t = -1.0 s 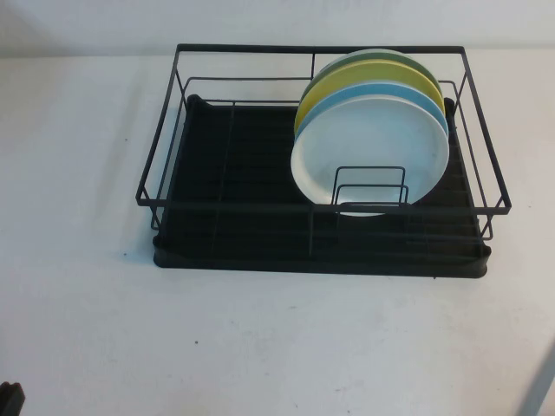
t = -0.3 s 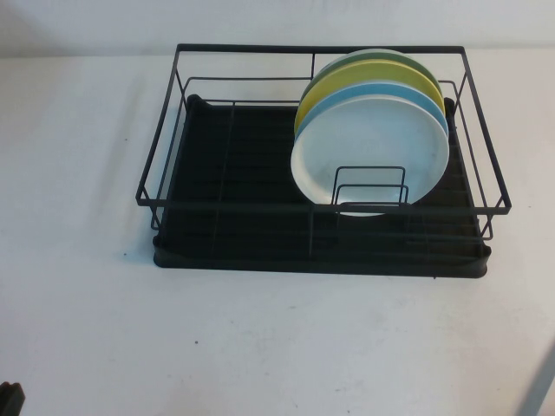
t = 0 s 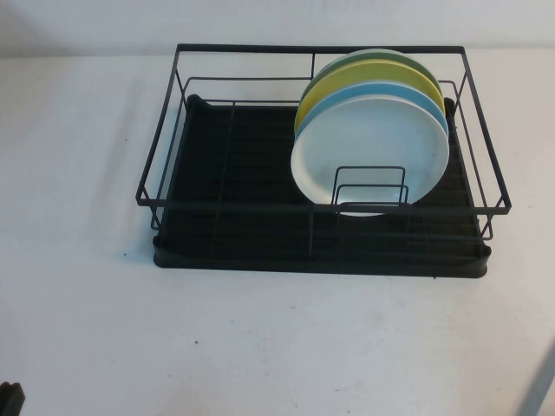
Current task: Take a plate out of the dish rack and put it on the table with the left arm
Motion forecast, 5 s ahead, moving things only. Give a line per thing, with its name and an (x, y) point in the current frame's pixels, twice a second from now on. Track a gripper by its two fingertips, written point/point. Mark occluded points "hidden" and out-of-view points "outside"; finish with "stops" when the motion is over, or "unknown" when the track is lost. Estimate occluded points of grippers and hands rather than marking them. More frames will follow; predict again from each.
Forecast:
white plate: (369, 156) (369, 156) (369, 156) (369, 156) (369, 156) (369, 156) (369, 156) (370, 156) (384, 133) (414, 82) (349, 260)
robot's left gripper: (15, 398)/(15, 398) (18, 398)/(18, 398) outside (66, 381)/(66, 381) (79, 249)/(82, 251) (200, 136)/(228, 172) (337, 93)/(360, 129) (355, 99)/(374, 132) (358, 101)/(361, 107) outside (261, 282)/(265, 284)

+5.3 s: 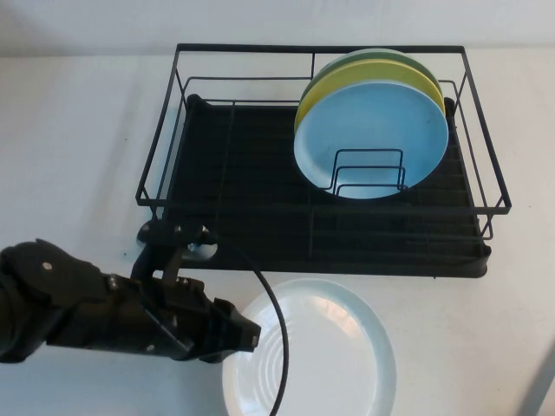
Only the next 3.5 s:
white plate: (310, 367) (304, 366) (299, 365) (293, 365) stops
robot's left gripper: (253, 335)/(257, 336) (207, 293)/(235, 305) (214, 240)/(215, 241) (185, 334)/(185, 334) (107, 340)/(107, 340) (9, 334)/(9, 334) (7, 358)/(7, 358) outside

